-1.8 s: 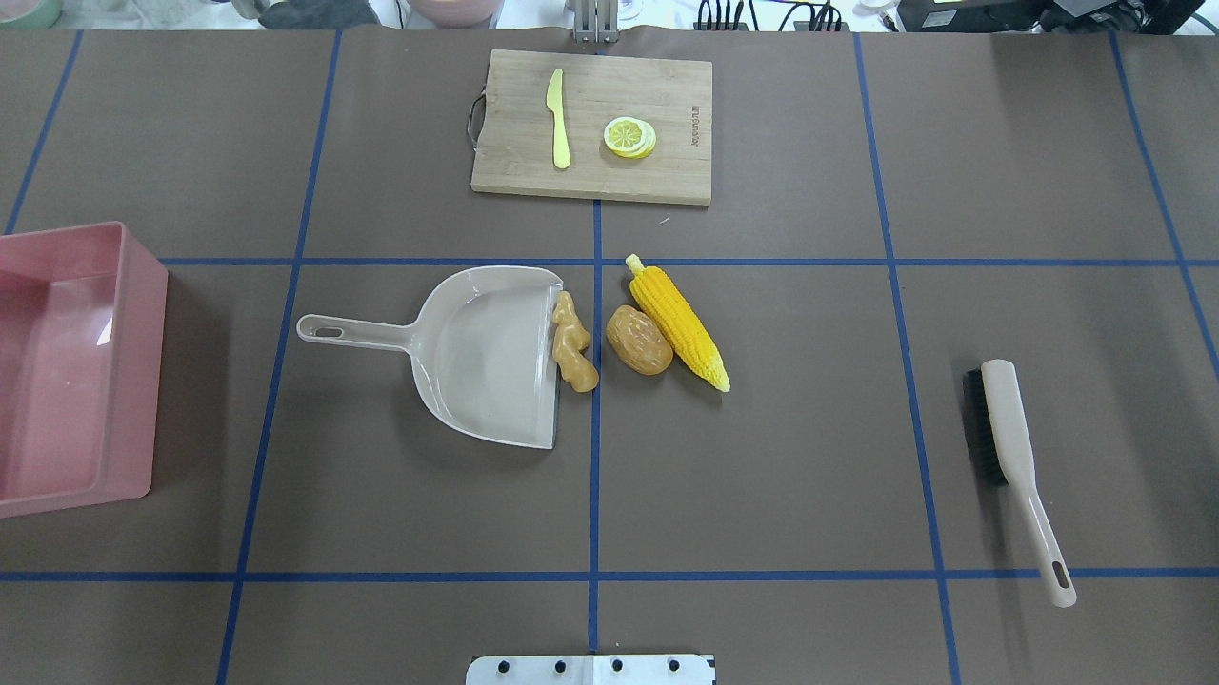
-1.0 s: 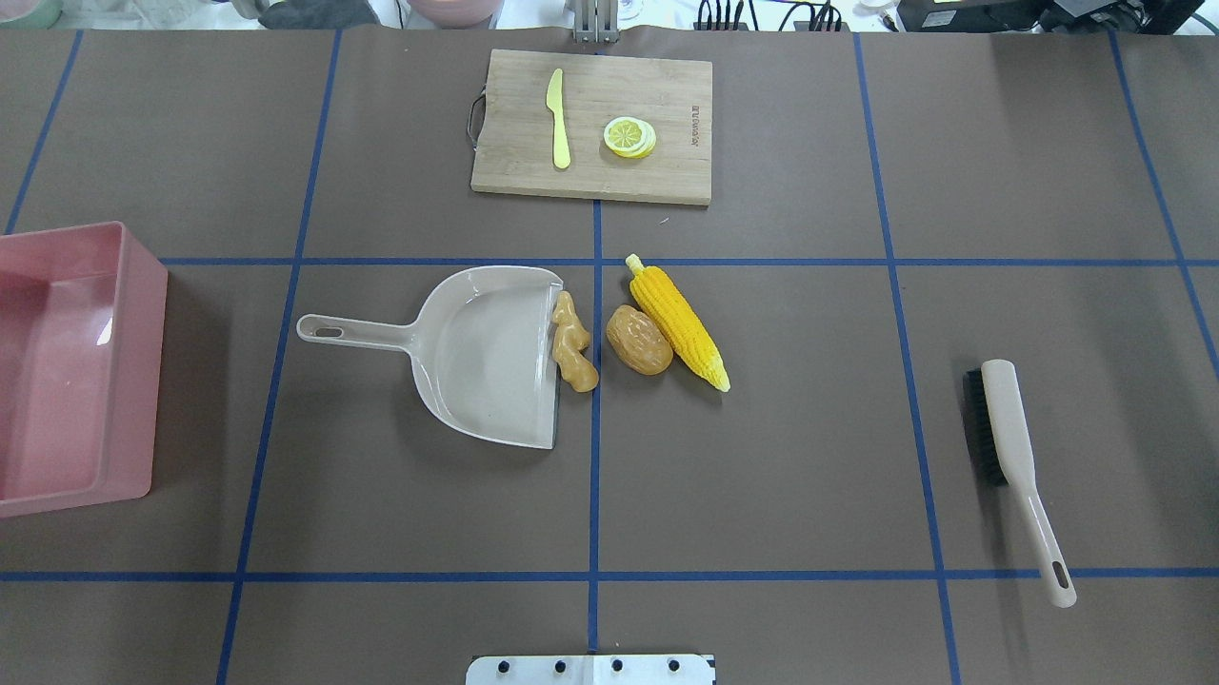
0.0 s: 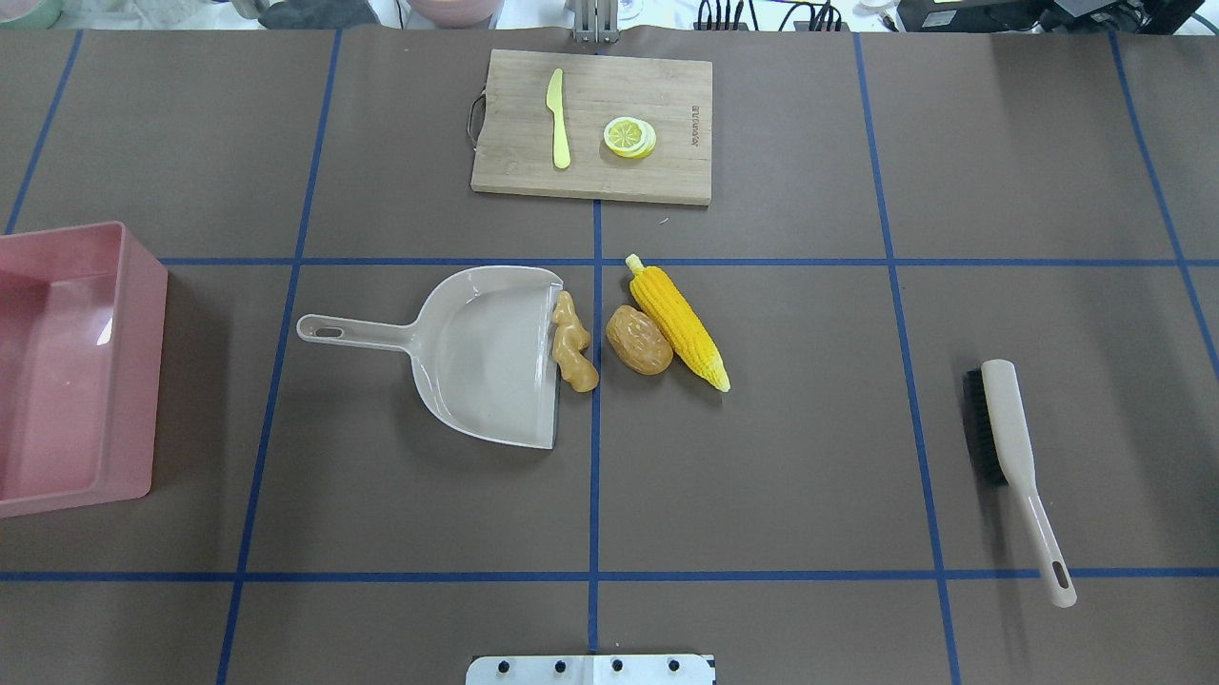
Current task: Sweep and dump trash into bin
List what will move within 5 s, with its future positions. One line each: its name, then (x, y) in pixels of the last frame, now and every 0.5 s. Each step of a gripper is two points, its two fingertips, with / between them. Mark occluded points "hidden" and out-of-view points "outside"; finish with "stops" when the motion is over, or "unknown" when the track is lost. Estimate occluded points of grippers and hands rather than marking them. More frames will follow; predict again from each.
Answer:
robot's left gripper: outside outside outside (21, 262)/(59, 312) (146, 284)/(168, 347) (304, 288)/(298, 363) (331, 294)/(320, 367) (340, 288)/(330, 359) (341, 284)/(331, 355) (340, 286)/(332, 356) (345, 298)/(336, 366)
robot's right gripper: outside outside outside (1122, 244)/(1199, 260) (1094, 315)/(1170, 324) (1027, 371)/(1103, 378) (1012, 437)/(1088, 436) (1000, 489)/(1075, 482) (1005, 508)/(1081, 499) (995, 499)/(1074, 501) (978, 516)/(1057, 520)

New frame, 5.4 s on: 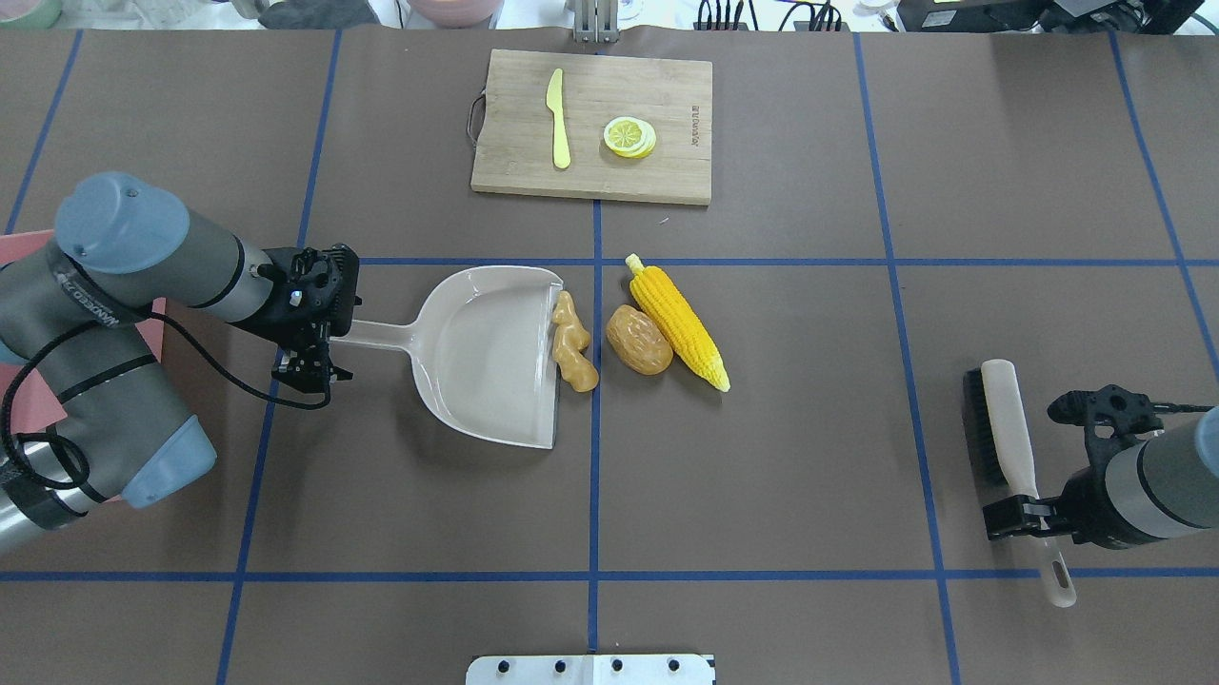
hand brush with black bristles: (1015, 464) (1015, 464) (1015, 464) (1012, 455) (1004, 425) (932, 388) (860, 350) (802, 332) (753, 325) (722, 363) (694, 374)
yellow corn cob: (678, 323) (678, 323) (678, 323) (678, 323) (678, 323) (678, 323) (678, 323) (678, 323) (678, 323) (672, 325) (650, 330)
brown potato: (638, 341) (638, 341) (638, 341) (638, 341) (638, 341) (638, 341) (638, 341) (638, 341) (638, 341) (634, 343) (616, 353)
robot's right gripper: (990, 530)/(1069, 533) (997, 535)/(1071, 536) (1001, 536)/(1065, 536) (1012, 531)/(1033, 530) (1023, 497)/(1043, 493) (937, 441)/(958, 437) (858, 410)/(879, 405) (805, 390)/(826, 387) (756, 388)/(776, 385) (725, 434)/(745, 430) (701, 442)/(721, 439)

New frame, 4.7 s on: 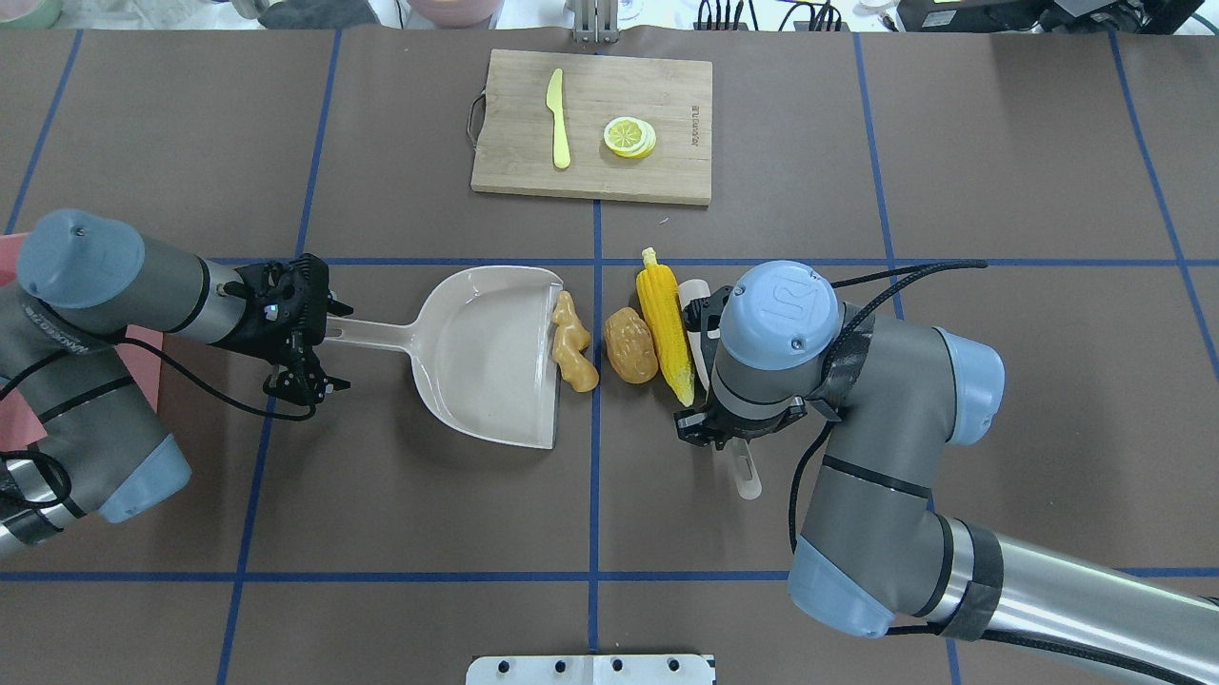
hand brush with black bristles: (714, 377) (682, 372) (642, 367) (605, 371) (573, 379) (552, 379) (540, 375) (542, 365) (561, 349) (589, 342) (633, 341)
yellow corn cob: (667, 327) (639, 332) (603, 334) (570, 336) (540, 337) (522, 335) stops
brown potato: (630, 344) (606, 358) (572, 372) (535, 383) (495, 391) (476, 393) (469, 390) stops
ginger root: (571, 342) (561, 344) (534, 344) (509, 342) (484, 338) (465, 336) (458, 331) (456, 325) stops
robot's left gripper: (353, 316)/(349, 383) (353, 316)/(349, 383) (353, 316)/(349, 384) (353, 316)/(349, 383) (354, 316)/(349, 384) (350, 316)/(346, 383) (351, 314)/(348, 382) (351, 306)/(349, 374) (347, 271)/(352, 340) (355, 283)/(358, 353) (353, 296)/(357, 365)
robot's right gripper: (719, 442)/(739, 437) (684, 439)/(705, 435) (641, 432)/(661, 430) (595, 434)/(615, 434) (557, 444)/(577, 445) (528, 443)/(549, 446) (516, 440)/(537, 442) (511, 433)/(531, 437) (540, 408)/(560, 411) (555, 403)/(575, 407) (601, 407)/(622, 410)

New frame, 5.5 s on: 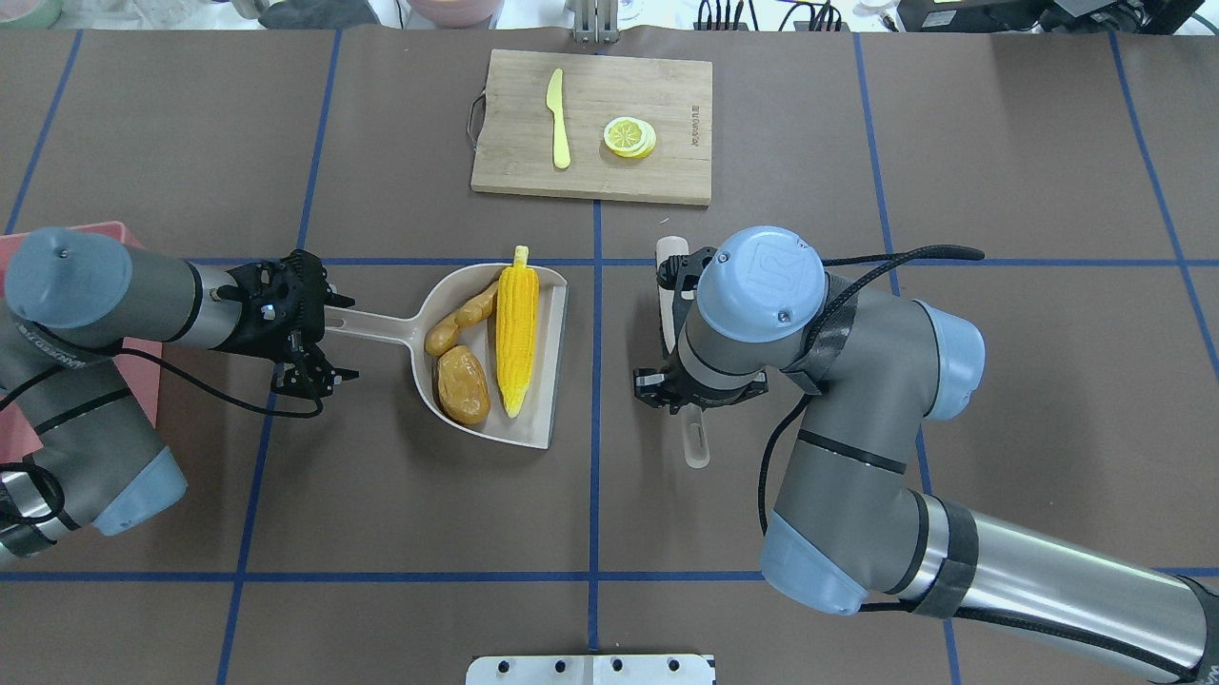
beige dustpan: (469, 350) (465, 348) (463, 343) (463, 344) (416, 334) (368, 322) (197, 329) (34, 366) (8, 413) (6, 429) (4, 434)
hand brush with black bristles: (680, 341) (737, 335) (780, 341) (849, 353) (914, 366) (980, 379) (1032, 386) (1093, 409) (1139, 429) (1152, 450) (1154, 472)
yellow corn cob: (516, 331) (514, 329) (509, 324) (510, 325) (465, 314) (417, 302) (251, 304) (64, 330) hidden hidden hidden
brown potato: (463, 384) (465, 384) (471, 382) (478, 381) (432, 374) (383, 367) (216, 378) (36, 416) hidden hidden hidden
ginger root: (461, 318) (459, 320) (457, 318) (459, 320) (410, 311) (359, 301) (188, 309) hidden hidden hidden hidden
robot's left gripper: (354, 306)/(357, 373) (358, 316)/(359, 374) (365, 336)/(365, 362) (366, 337)/(366, 362) (336, 342)/(336, 369) (270, 338)/(272, 367) (80, 346)/(86, 376) outside outside outside outside
robot's right gripper: (672, 406)/(693, 405) (752, 403)/(774, 399) (787, 411)/(809, 407) (856, 423)/(880, 418) (921, 440)/(946, 434) (987, 456)/(1012, 449) (1061, 453)/(1086, 446) (1106, 482)/(1130, 477) (1168, 505)/(1191, 501) (1180, 530)/(1201, 527) (1188, 571)/(1209, 567)

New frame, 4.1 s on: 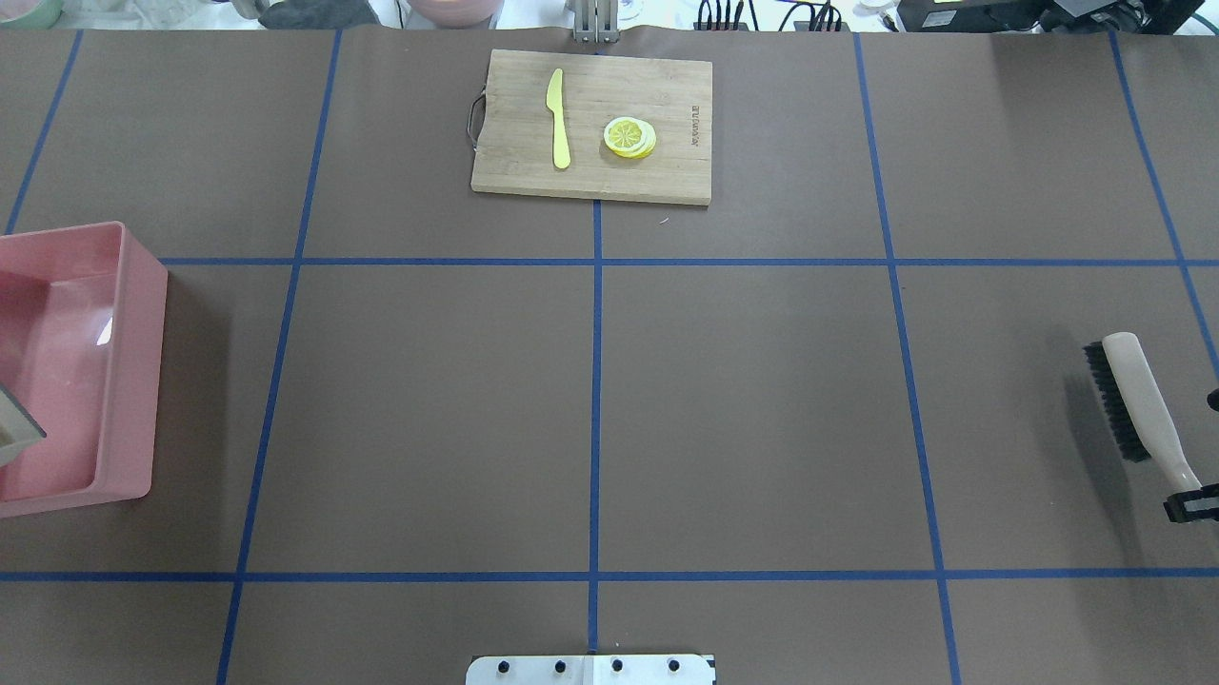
beige dustpan: (8, 426) (6, 431) (4, 435) (2, 439) (9, 400) (17, 358) (120, 368) (254, 394) (387, 420) (425, 396) (444, 392)
hand brush with black bristles: (1150, 434) (1152, 456) (1154, 479) (1156, 501) (1154, 501) (1151, 499) stops
brown potato: hidden hidden hidden (32, 474) (32, 461) (32, 448) (32, 445) (32, 445) (32, 445) (32, 445) hidden
robot's left gripper: outside outside outside outside outside outside outside (148, 383)/(144, 414) (276, 386)/(269, 415) (324, 358)/(318, 386) (335, 353)/(330, 380)
robot's right gripper: (1172, 510)/(1194, 507) (1181, 543)/(1202, 539) (1192, 579)/(1214, 575) (1194, 588)/(1216, 583) (1190, 588)/(1211, 583) (1185, 588)/(1206, 584) (1179, 587)/(1202, 583) (1169, 589)/(1214, 580) (1147, 567)/(1216, 554) (1160, 502)/outside (1217, 371)/outside

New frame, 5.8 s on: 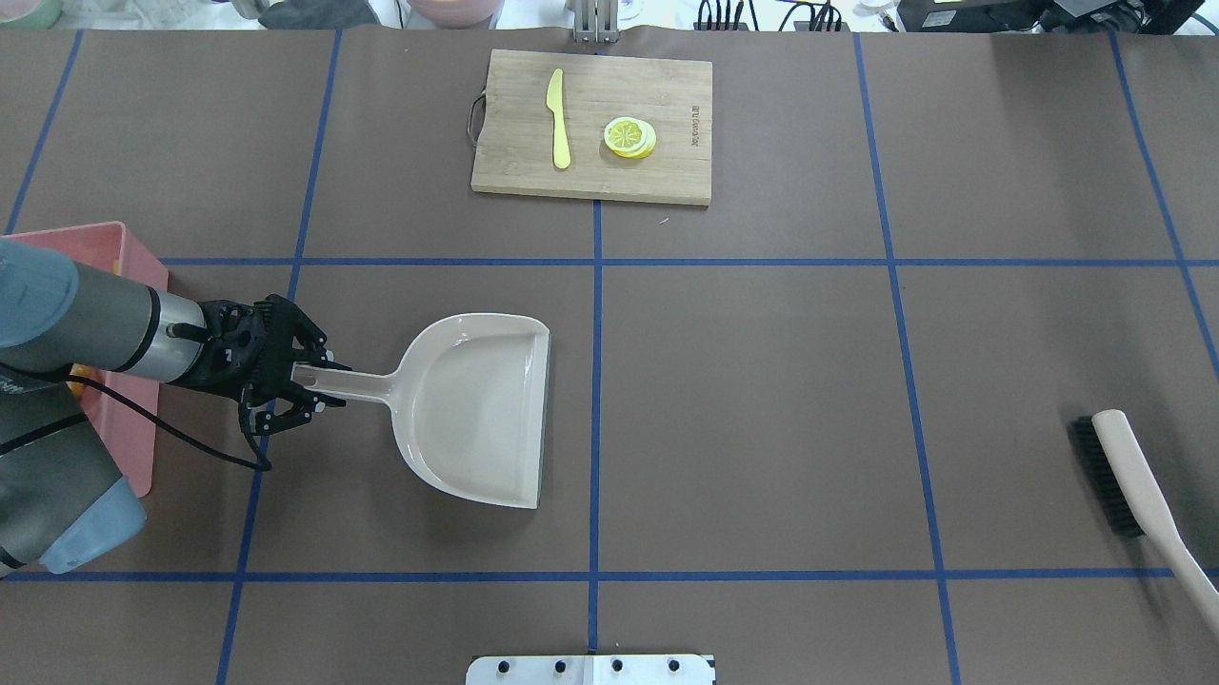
robot's left gripper: (350, 374)/(345, 401) (364, 372)/(359, 398) (367, 371)/(362, 399) (364, 346)/(349, 416) (326, 319)/(322, 396) (139, 281)/(164, 351) outside outside outside outside outside

